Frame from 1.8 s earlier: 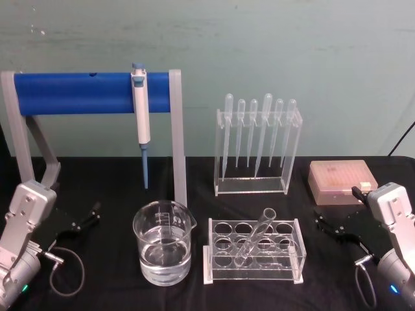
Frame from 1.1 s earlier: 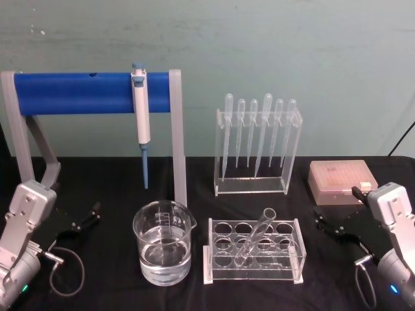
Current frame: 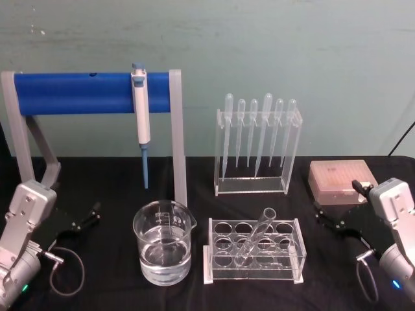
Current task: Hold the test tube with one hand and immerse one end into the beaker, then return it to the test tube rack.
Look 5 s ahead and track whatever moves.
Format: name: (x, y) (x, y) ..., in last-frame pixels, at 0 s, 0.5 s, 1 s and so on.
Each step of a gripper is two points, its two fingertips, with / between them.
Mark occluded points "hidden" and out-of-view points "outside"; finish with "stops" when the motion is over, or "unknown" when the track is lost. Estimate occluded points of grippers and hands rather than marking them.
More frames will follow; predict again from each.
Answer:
robot's right gripper: (317, 206)/(353, 185) (320, 194)/(358, 171) (313, 234)/(345, 206) (284, 255)/(310, 218) (253, 243)/(276, 206) (243, 243)/(265, 206) (241, 245)/(263, 208) (243, 246)/(265, 209) (244, 244)/(265, 210) (249, 235)/(260, 217) (253, 231)/(258, 222)

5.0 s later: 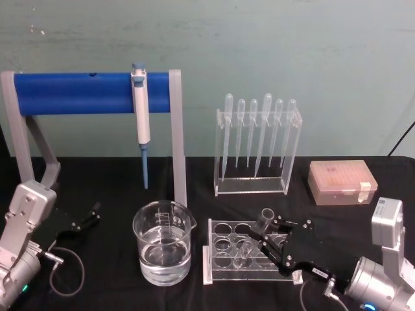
glass test tube: (254, 238) (254, 224) (252, 198) (224, 168) (205, 176) (189, 193) (173, 210) (171, 217) (172, 223) (172, 227) (172, 227)
robot's right gripper: (253, 231)/(258, 222) (254, 217)/(259, 208) (251, 188)/(256, 179) (223, 154)/(227, 145) (179, 145)/(183, 136) (164, 180)/(167, 170) (165, 200)/(168, 190) (165, 211)/(168, 201) (165, 217)/(168, 207) stops

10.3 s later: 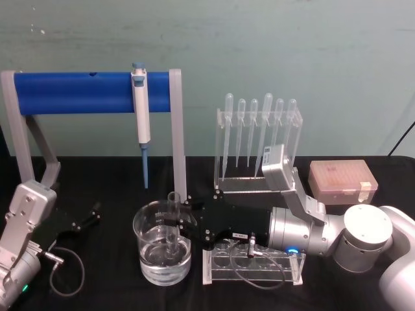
glass test tube: (172, 227) (172, 227) (172, 227) (172, 227) (172, 227) (173, 225) (175, 217) (186, 205) (211, 199) (236, 192) (253, 192)
robot's right gripper: (167, 218)/(170, 209) (167, 218)/(170, 209) (167, 218)/(170, 209) (167, 218)/(170, 209) (167, 218)/(170, 209) (167, 218)/(170, 209) (171, 209)/(174, 199) (175, 186)/(178, 176) (184, 161)/(188, 150) (223, 165)/(227, 155) (255, 183)/(260, 173)

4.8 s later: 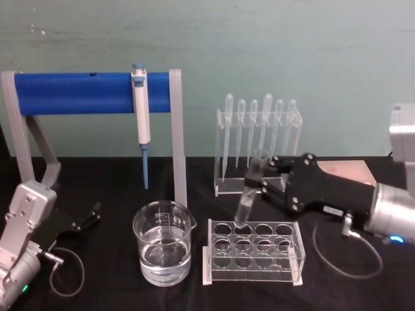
glass test tube: (251, 188) (256, 197) (258, 205) (256, 212) (254, 221) (252, 229) (253, 233) (252, 235) (252, 237) stops
robot's right gripper: (247, 178)/(251, 167) (257, 188)/(261, 178) (255, 196)/(260, 187) (254, 202)/(258, 193) (251, 212)/(256, 203) (249, 219)/(253, 210) (251, 223)/(255, 214) (249, 226)/(254, 218) (249, 227)/(254, 217) (244, 235)/(257, 208) (242, 240)/(260, 203)

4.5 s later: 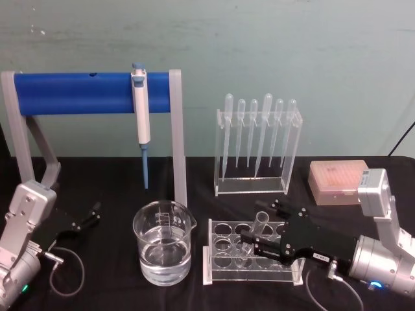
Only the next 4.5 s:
robot's right gripper: (244, 235)/(257, 208) (242, 240)/(260, 203) (242, 228)/(262, 188) (285, 178)/(318, 149) (322, 196)/(362, 185) (324, 204)/(364, 196) stops

